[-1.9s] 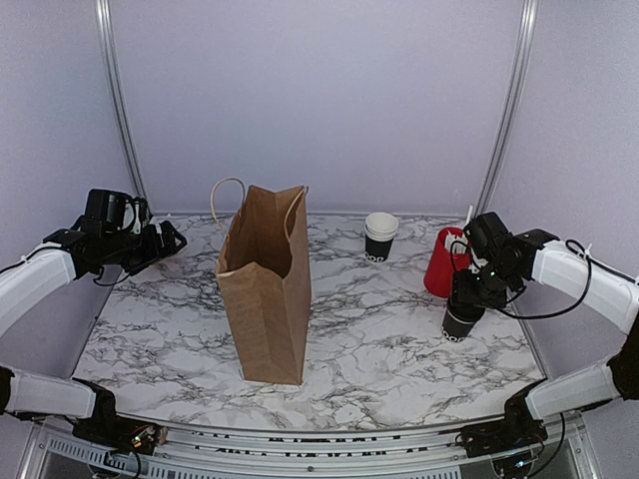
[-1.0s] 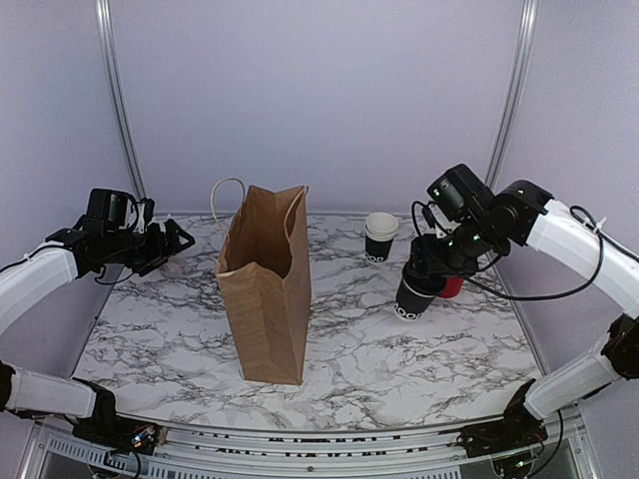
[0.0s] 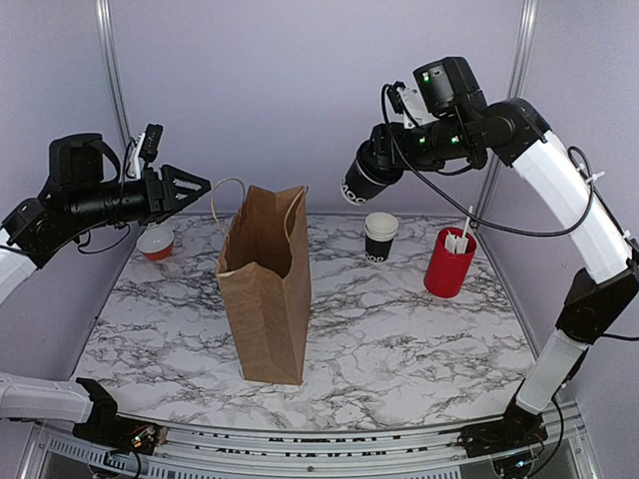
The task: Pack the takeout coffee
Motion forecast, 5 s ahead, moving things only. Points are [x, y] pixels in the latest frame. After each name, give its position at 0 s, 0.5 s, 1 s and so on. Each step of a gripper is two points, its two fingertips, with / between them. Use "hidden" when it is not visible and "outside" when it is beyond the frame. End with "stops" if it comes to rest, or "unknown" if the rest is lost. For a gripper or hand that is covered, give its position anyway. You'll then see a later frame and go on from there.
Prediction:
black lidded coffee cup: [366, 175] [365, 170] [360, 160] [350, 147] [343, 169] [347, 200] [346, 234] [328, 249] [327, 267] hidden hidden
brown paper bag: [268, 284] [268, 284] [256, 273] [265, 274] [296, 280] [325, 289] [328, 286] [318, 286] [317, 287] [318, 287] [321, 284]
robot's left gripper: [197, 195]/[209, 186] [225, 189]/[228, 188] [240, 169]/[240, 169] [272, 181]/[272, 181] [289, 168]/[289, 168] [324, 175]/[324, 175] [306, 179]/[306, 179] [276, 187]/[276, 186] [259, 204]/[261, 203] [249, 210]/[250, 210] [248, 217]/[248, 217]
robot's right gripper: [365, 156]/[395, 157] [363, 151]/[393, 153] [359, 144]/[390, 146] [356, 118]/[385, 124] [352, 143]/[378, 149] [355, 175]/[382, 179] [338, 215]/[368, 213] [310, 242]/[341, 235] [301, 268]/[331, 257] [306, 284]/[334, 269] [307, 293]/[334, 278]

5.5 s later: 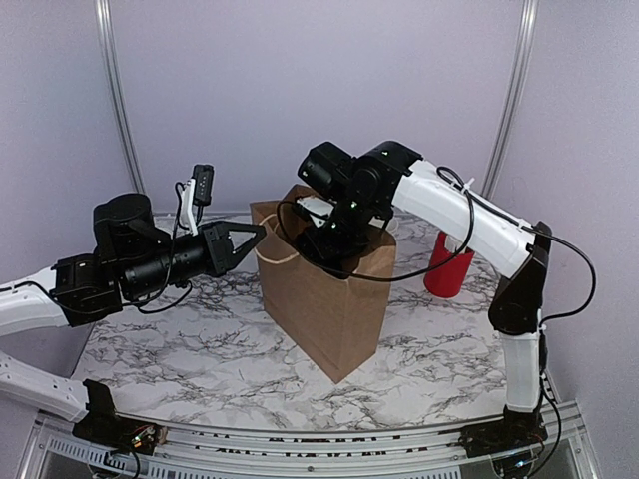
brown paper bag: [326, 279] [326, 279] [329, 279] [335, 278] [337, 278] stops
robot's left gripper: [264, 231]/[264, 231] [265, 224]/[265, 224] [256, 217]/[256, 217] [260, 211]/[260, 211] [266, 215]/[266, 215] [269, 218]/[269, 218] [271, 219]/[271, 219] [271, 219]/[271, 219] [271, 218]/[271, 218] [269, 213]/[269, 213] [267, 208]/[267, 208]
robot's right gripper: [303, 272]/[330, 261] [317, 302]/[343, 288] [322, 307]/[347, 292] [330, 313]/[355, 298] [327, 313]/[353, 299] [325, 312]/[350, 299] [325, 312]/[350, 298] [326, 315]/[352, 301] [329, 317]/[355, 303] [326, 312]/[353, 297] [322, 307]/[353, 290]

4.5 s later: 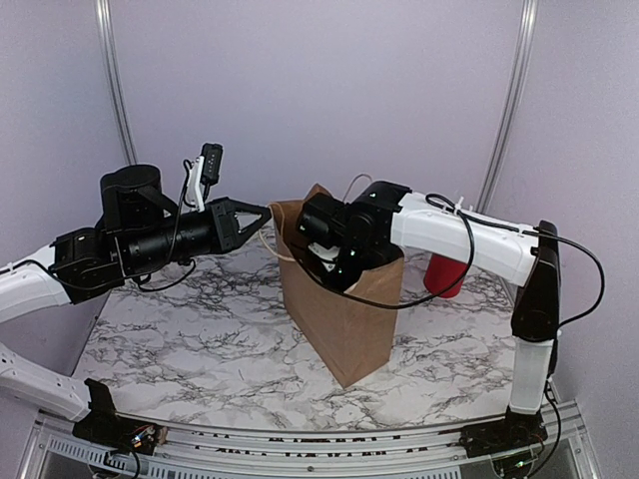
robot's left gripper: [268, 213]/[268, 213] [267, 208]/[267, 208] [266, 208]/[266, 208] [262, 209]/[262, 209] [264, 207]/[264, 207] [265, 208]/[265, 208] [265, 209]/[265, 208] [261, 210]/[268, 208] [246, 208]/[270, 201] [194, 185]/[228, 169] [151, 191]/[186, 173]
robot's right gripper: [326, 312]/[352, 296] [321, 306]/[353, 289] [316, 300]/[353, 279] [311, 282]/[350, 263] [303, 264]/[342, 247] [293, 238]/[334, 224] [292, 208]/[336, 197] [284, 161]/[328, 157] [294, 144]/[337, 144] [359, 133]/[400, 140] [416, 171]/[453, 180]

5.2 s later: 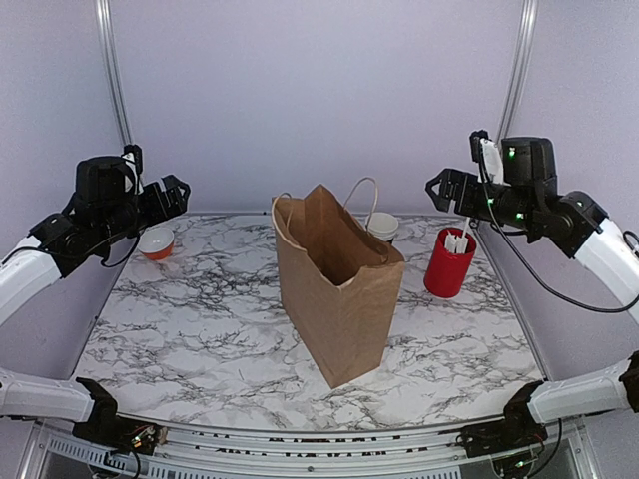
white wrapped straw: [460, 245] [460, 245] [460, 245] [460, 245] [460, 245] [460, 245] [462, 240] [465, 232] [470, 220] [471, 205] [463, 173]
robot's left gripper: [152, 203]/[188, 188] [161, 220]/[198, 214] [159, 219]/[195, 213] [157, 220]/[192, 213] stops
robot's right gripper: [428, 185]/[464, 195] [443, 215]/[479, 224] [445, 219]/[476, 226] [468, 216]/[493, 224] [463, 218]/[480, 224] [462, 212]/[475, 216] [468, 213]/[468, 213] [469, 194]/[469, 194] [480, 179]/[480, 179] [486, 157]/[486, 157] [481, 119]/[481, 119]

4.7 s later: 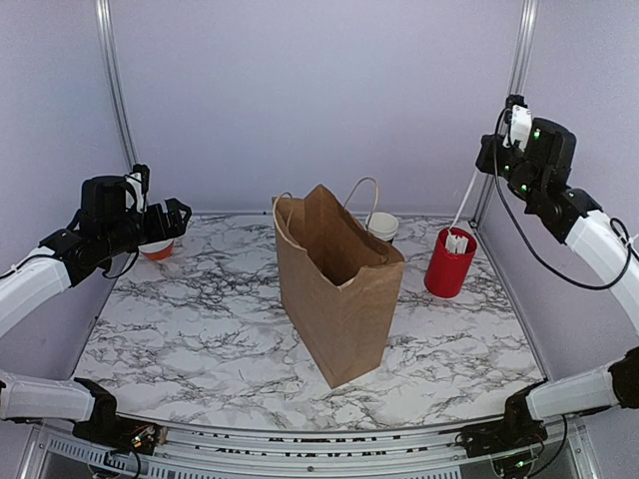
white wrapped straw: [466, 196] [461, 153] [437, 135] [410, 127] [379, 140] [350, 187] [349, 240] [351, 271] [344, 277] [337, 284] [339, 289]
robot's right gripper: [482, 139]/[483, 139] [481, 102]/[482, 103] [467, 75]/[467, 75] [428, 58]/[428, 58] [411, 59]/[411, 59] [342, 145]/[342, 145] [331, 183]/[331, 183] [330, 206]/[330, 206] [330, 207]/[331, 207] stops

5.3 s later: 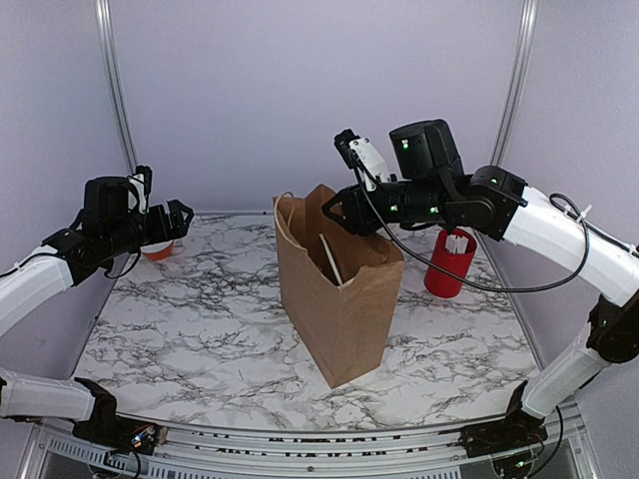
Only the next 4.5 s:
robot's right gripper: [324, 210]/[339, 203] [318, 212]/[346, 200] [317, 206]/[350, 192] [336, 173]/[366, 162] [438, 164]/[476, 171] [460, 239]/[497, 245] [451, 269]/[487, 271] [461, 279]/[496, 279] [472, 279]/[505, 283] [462, 263]/[494, 264]

